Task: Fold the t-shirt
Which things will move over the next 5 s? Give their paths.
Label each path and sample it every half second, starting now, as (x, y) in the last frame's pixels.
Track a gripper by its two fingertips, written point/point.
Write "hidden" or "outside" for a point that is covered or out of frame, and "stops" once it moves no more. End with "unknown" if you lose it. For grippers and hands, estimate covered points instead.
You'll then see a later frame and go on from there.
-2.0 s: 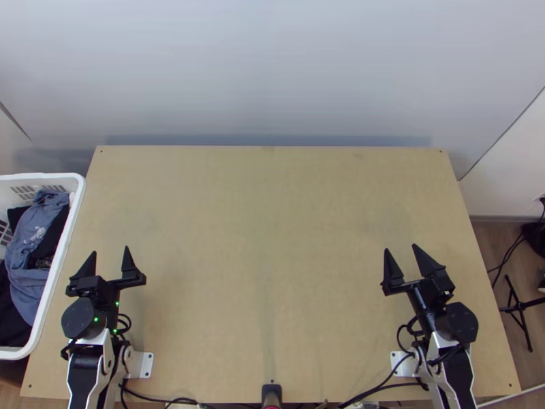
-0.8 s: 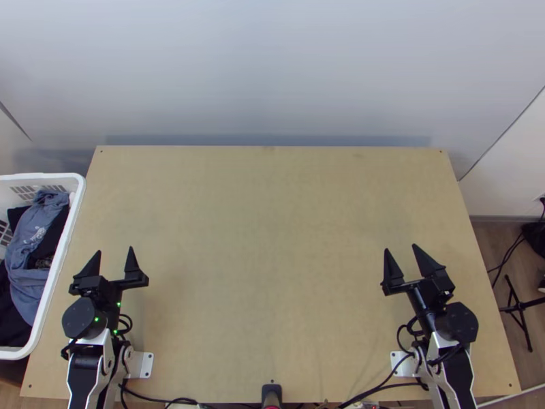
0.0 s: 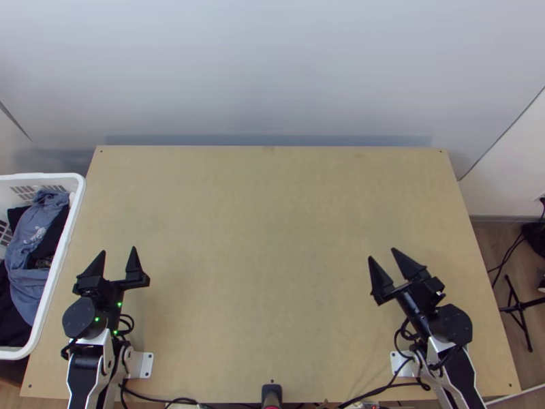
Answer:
robot's left gripper: (109, 254)/(140, 250) (109, 254)/(139, 250) (108, 254)/(138, 250) (114, 253)/(145, 251) (106, 240)/(138, 237) (105, 199)/(139, 196) (93, 129)/(131, 125) (84, 91)/(123, 88) (37, 117)/(76, 108) outside/(21, 143) outside/(11, 171)
robot's right gripper: (368, 257)/(392, 248) (361, 261)/(384, 251) (409, 241)/(436, 247) (424, 241)/(451, 251) (423, 235)/(453, 238) (425, 204)/(458, 206) (428, 125)/(465, 128) (383, 95)/(420, 95) (377, 118)/(411, 119) (362, 137)/(396, 135) (362, 145)/(395, 144)

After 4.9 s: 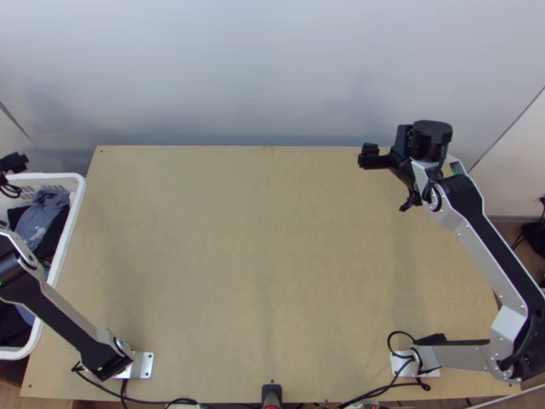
blue t-shirt: (32, 251) (32, 251) (32, 251) (32, 251) (32, 251) (32, 245) (26, 229) (21, 216) (23, 190) (55, 159) (125, 160)
robot's left gripper: outside/(11, 166) outside/(21, 191) (11, 208)/(37, 198) (28, 205)/(51, 197) (52, 206)/(52, 206) (36, 203)/(36, 203) (8, 168)/(8, 168) outside outside outside (63, 23)/(63, 23)
robot's right gripper: (362, 144)/(395, 142) (366, 148)/(400, 147) (369, 152)/(403, 151) (370, 154)/(404, 153) (370, 152)/(404, 151) (365, 153)/(399, 151) (363, 153)/(397, 151) (363, 151)/(398, 149) (363, 154)/(397, 151) (364, 164)/(398, 161) (370, 176)/(405, 174)

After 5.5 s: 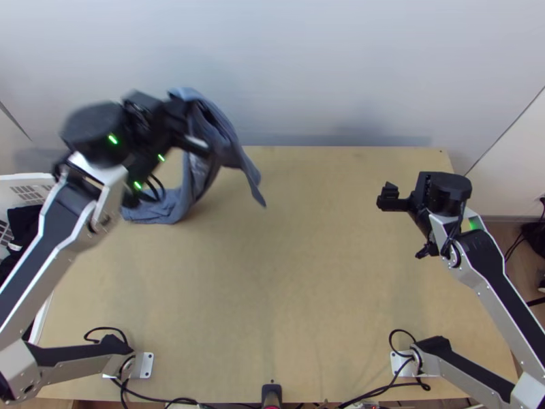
blue t-shirt: (194, 162) (212, 189) (233, 206) (253, 209) (269, 209) (275, 212) (277, 213) (277, 213) (277, 213) (277, 213) (285, 206)
robot's left gripper: (192, 94)/(192, 94) (259, 160)/(259, 160) (308, 175)/(308, 175) (342, 185)/(342, 185) (363, 183)/(363, 183) (347, 168)/(370, 188) (290, 144)/(317, 162) (230, 129)/(263, 145) (179, 123)/(217, 136) (156, 126)/(194, 136) (153, 153)/(189, 162)
robot's right gripper: (383, 182)/(418, 183) (392, 191)/(426, 193) (395, 205)/(430, 208) (399, 217)/(432, 221) (404, 220)/(438, 225) (399, 226)/(432, 231) (358, 251)/(386, 248) (328, 252)/(354, 247) (317, 247)/(340, 242) (328, 236)/(330, 235) (332, 197)/(334, 196)

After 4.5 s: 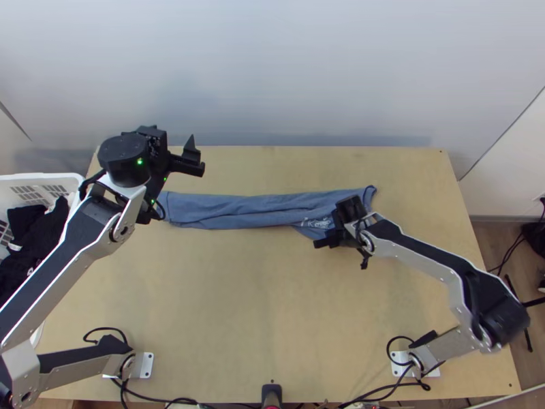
blue t-shirt: (277, 213) (285, 206) (299, 190) (316, 168) (321, 174) (321, 173) (322, 176) (322, 176) (304, 170) (287, 165) (307, 181)
robot's left gripper: (156, 126)/(194, 136) (153, 153)/(189, 162) (153, 180)/(186, 193) (149, 183)/(182, 197) (199, 186)/(230, 205) (260, 209)/(283, 235) (274, 211)/(291, 234) (286, 213)/(286, 214) (258, 199)/(258, 199) (201, 172)/(221, 176) (214, 185)/(234, 194)
robot's right gripper: (328, 236)/(330, 235) (332, 197)/(334, 196) (337, 146)/(339, 146) (350, 81)/(353, 80) (349, 68)/(352, 68) (349, 79)/(352, 78) (351, 81)/(353, 81) (351, 82)/(354, 81) (346, 79)/(349, 78) (341, 80)/(343, 79) (337, 81)/(340, 80)

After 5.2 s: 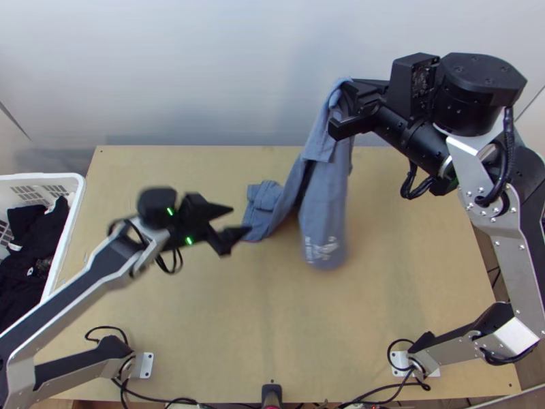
blue t-shirt: (311, 187) (302, 185) (306, 187) (307, 187) (307, 186) (308, 179) (307, 168) (314, 157) (319, 158) (303, 194) (280, 254)
robot's left gripper: (231, 207)/(251, 226) (235, 223)/(252, 248) (236, 229)/(248, 256) (250, 223)/(259, 250) (255, 232)/(257, 239) (252, 202)/(252, 202) (208, 151)/(208, 151) (137, 126)/(137, 126) (106, 138)/(106, 138) (31, 137)/(31, 137) outside
robot's right gripper: (337, 81)/(339, 80) (336, 81)/(339, 80) (337, 81)/(340, 80) (336, 83)/(339, 82) (337, 82)/(340, 81) (341, 77)/(344, 77) (382, 57)/(384, 57) (451, 42)/(453, 42) (509, 31)/(511, 31) outside outside

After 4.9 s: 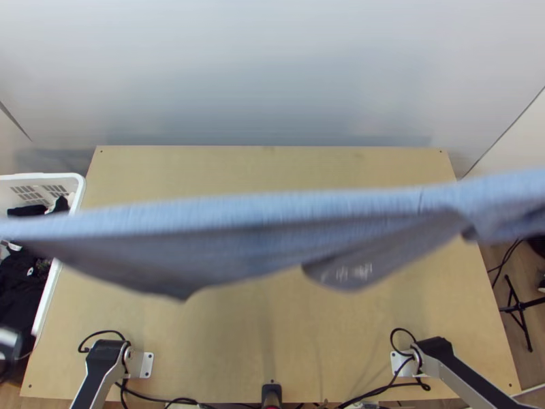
blue t-shirt: (281, 236) (277, 328) (255, 307) (251, 277) (254, 259) (257, 230) (261, 212) (261, 214) (260, 220) (259, 226) (259, 229)
robot's left gripper: outside outside (73, 254)/(73, 254) (119, 204)/(119, 204) (142, 178)/(142, 178) (163, 152)/(163, 152) (176, 137)/(176, 137) (177, 147)/(177, 147) (165, 154)/(165, 154) (167, 169)/(167, 169) (170, 189)/(170, 189)
robot's right gripper: outside outside (471, 248)/(472, 247) (404, 201)/(405, 201) (369, 173)/(370, 173) (358, 152)/(359, 152) (355, 137)/(355, 137) (348, 149)/(349, 149) (357, 167)/(358, 167) (361, 190)/(361, 190) (359, 214)/(360, 214)

